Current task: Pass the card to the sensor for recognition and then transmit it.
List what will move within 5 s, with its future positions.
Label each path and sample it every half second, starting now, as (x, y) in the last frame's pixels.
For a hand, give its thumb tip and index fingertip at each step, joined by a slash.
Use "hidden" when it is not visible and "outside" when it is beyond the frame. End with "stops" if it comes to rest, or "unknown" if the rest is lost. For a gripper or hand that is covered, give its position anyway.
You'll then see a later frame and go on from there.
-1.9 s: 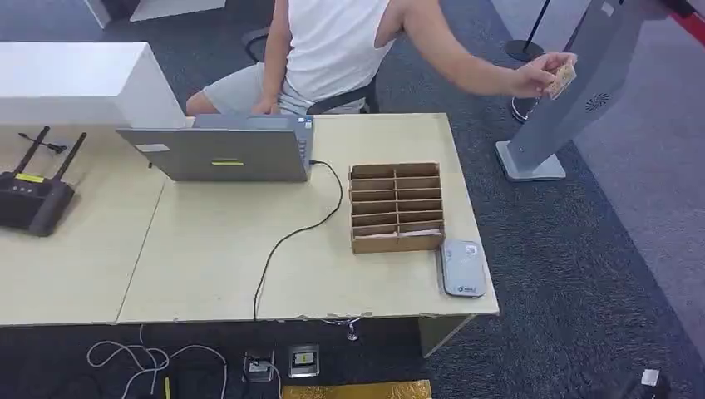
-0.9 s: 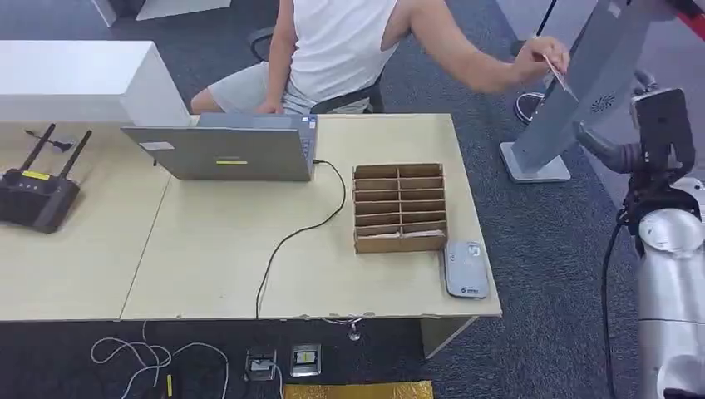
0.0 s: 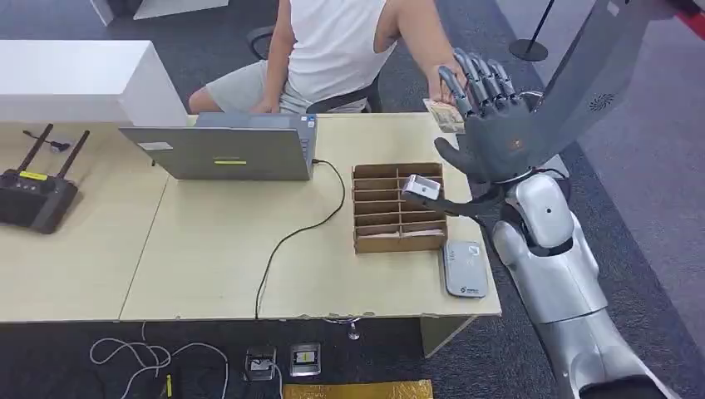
beige printed card: (445, 116) (437, 135) (437, 126) (463, 136) (503, 158) (547, 195) (547, 226) (517, 240) (488, 248) (471, 252) (462, 252)
human hand on the right: (436, 100)/(448, 104) (420, 127)/(431, 127) (413, 128)/(423, 125) (415, 138)/(427, 141) (424, 156)/(438, 171) (423, 162)/(436, 182) (421, 162)/(432, 183) (423, 163)/(434, 186) (426, 165)/(435, 190) (431, 178)/(437, 194) (432, 181)/(436, 195)
five-fingered robot hand: (437, 141)/(443, 69) (433, 145)/(434, 81) (435, 134)/(437, 101) (463, 142)/(468, 124) (504, 162)/(510, 148) (546, 201)/(555, 187) (545, 232)/(554, 219) (516, 244)/(523, 232) (486, 253)/(492, 240) (469, 256)/(473, 242) (461, 256)/(463, 242)

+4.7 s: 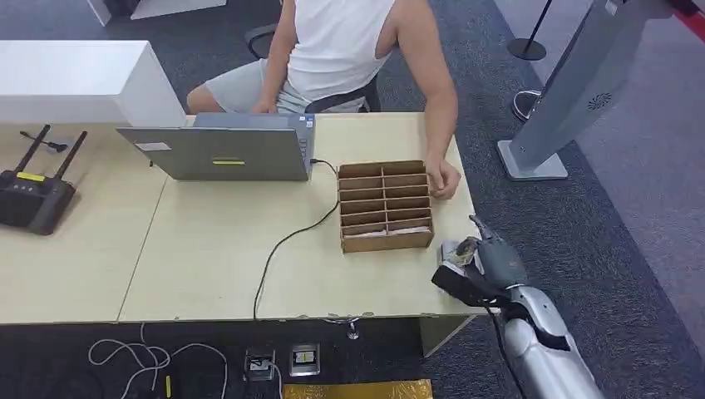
beige printed card: (465, 252) (461, 251) (458, 227) (457, 170) (456, 112) (441, 132) hidden hidden (463, 226) (387, 144) (361, 126)
human hand on the right: (434, 184)/(438, 196) (430, 179)/(434, 195) (427, 167)/(433, 182) (427, 143)/(438, 152) (427, 119)/(443, 121) (424, 136)/(439, 139) (459, 176)/(473, 187) (455, 215)/(474, 220) (449, 239)/(473, 239) (387, 159)/(396, 155) (363, 140)/(371, 132)
five-fingered robot hand: (464, 257)/(467, 242) (459, 255)/(459, 241) (456, 232)/(455, 217) (455, 175)/(454, 159) (455, 118)/(454, 101) (444, 137)/(438, 123) (443, 154)/(437, 86) outside outside outside outside

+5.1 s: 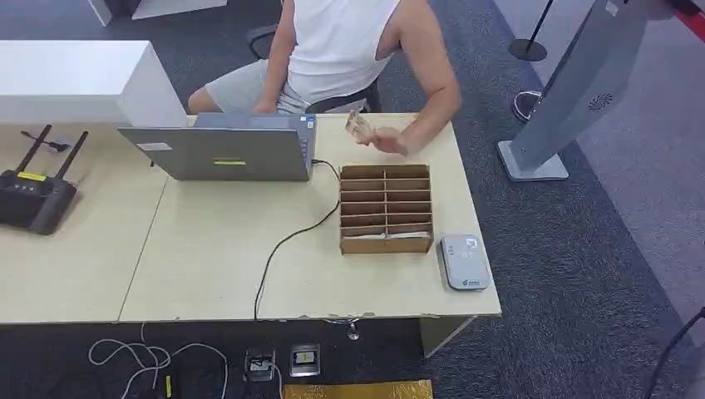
beige printed card: (359, 127) (337, 150) (342, 157) stops
human hand on the right: (360, 140)/(369, 132) (340, 147)/(336, 154) (348, 154)/(344, 162) (363, 154)/(360, 161) (377, 154)/(380, 160) (374, 153)/(374, 160) (371, 152)/(368, 161) (367, 151)/(362, 161) (364, 150)/(357, 161) (365, 149)/(357, 159) (373, 147)/(366, 156)
five-fingered robot hand: outside (579, 183)/(637, 118) (463, 203)/(455, 142) (422, 252)/(401, 181) (409, 265)/(397, 196) (407, 264)/(403, 198) (404, 263)/(410, 201) (404, 258)/(410, 209) (404, 252)/(409, 217) (404, 247)/(408, 223) (402, 241)/(406, 223)

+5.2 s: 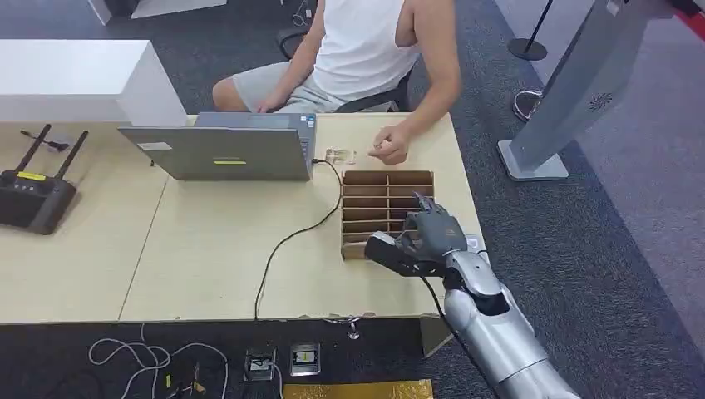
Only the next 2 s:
human hand on the right: (377, 147)/(369, 154) (399, 147)/(394, 157) (412, 146)/(411, 155) (425, 145)/(427, 153) (438, 144)/(444, 151)
five-fingered robot hand: (401, 239)/(405, 223) (408, 185)/(412, 169) (416, 175)/(419, 145) (424, 164)/(425, 122) (433, 153)/(432, 98)

